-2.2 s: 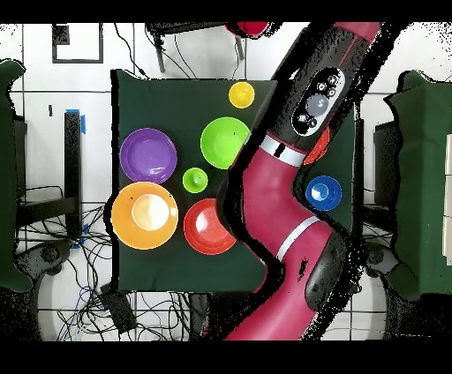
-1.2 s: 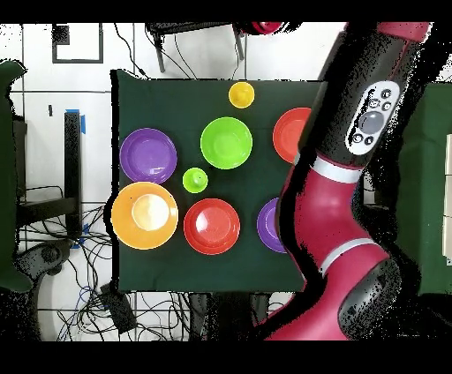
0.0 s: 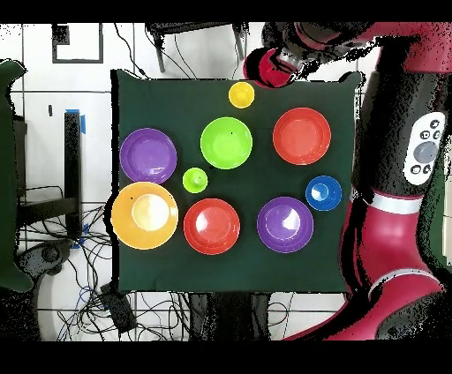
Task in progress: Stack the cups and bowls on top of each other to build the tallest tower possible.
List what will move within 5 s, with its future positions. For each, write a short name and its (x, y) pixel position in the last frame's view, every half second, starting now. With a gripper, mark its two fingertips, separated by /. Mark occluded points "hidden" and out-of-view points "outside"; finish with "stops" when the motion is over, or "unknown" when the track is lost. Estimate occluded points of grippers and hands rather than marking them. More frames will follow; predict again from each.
red cup: (268, 68) (254, 74) (249, 78) (245, 77) (239, 73) (225, 66) (212, 59) (226, 56) (231, 55) (227, 57) (225, 60)
gripper: (281, 57)/(281, 57) (262, 66)/(262, 66) (257, 68)/(257, 68) (260, 71)/(260, 71) (251, 63)/(251, 63) (230, 52)/(230, 52) (225, 49)/(225, 49) (243, 46)/(243, 46) (247, 46)/(247, 46) (240, 48)/(240, 48) (239, 52)/(239, 52)

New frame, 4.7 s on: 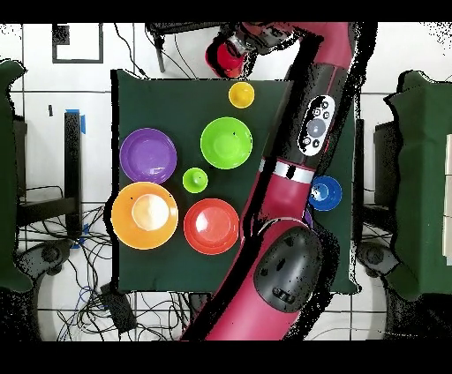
red cup: (225, 59) (225, 61) (225, 59) (224, 58) (222, 56) (226, 55) (229, 54) (230, 54) (232, 55) (235, 58) (239, 59)
gripper: (239, 49)/(239, 49) (238, 52)/(238, 52) (239, 48)/(239, 48) (236, 49)/(236, 49) (234, 47)/(234, 47) (239, 45)/(239, 45) (242, 45)/(242, 45) (241, 45)/(241, 45) (242, 46)/(242, 46) (245, 49)/(245, 49) (249, 50)/(249, 50)

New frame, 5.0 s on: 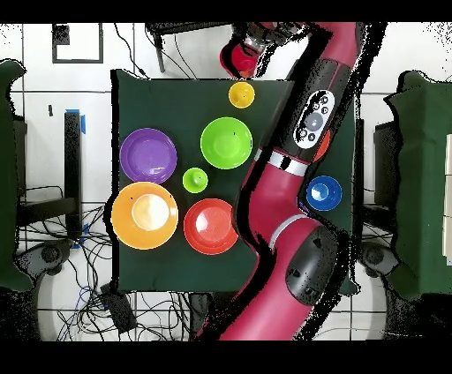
red cup: (239, 59) (239, 59) (239, 63) (239, 65) (237, 63) (236, 66) (235, 67) (232, 66) (229, 65) (227, 62) (228, 61)
gripper: (250, 49)/(250, 49) (249, 49)/(249, 49) (248, 56)/(248, 56) (248, 56)/(248, 56) (246, 55)/(246, 55) (246, 58)/(246, 58) (244, 58)/(244, 58) (239, 58)/(239, 58) (235, 56)/(235, 56) (235, 53)/(235, 53) (236, 52)/(236, 52)

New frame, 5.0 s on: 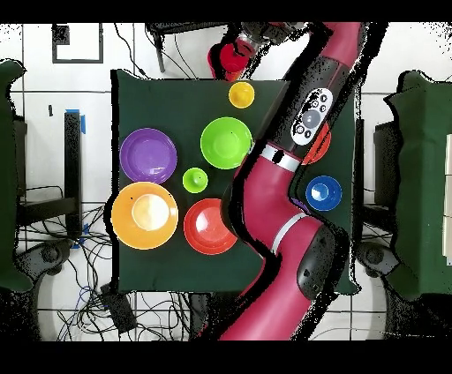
red cup: (228, 61) (230, 61) (230, 59) (231, 55) (233, 48) (235, 43) (237, 40) (239, 39) (245, 39) (250, 40) (251, 40)
gripper: (236, 52)/(236, 52) (236, 50)/(236, 50) (236, 49)/(236, 49) (237, 45)/(237, 45) (240, 38)/(240, 38) (243, 31)/(243, 31) (245, 26)/(245, 26) (247, 27)/(247, 27) (253, 28)/(253, 28) (260, 29)/(260, 29) (257, 29)/(257, 29)

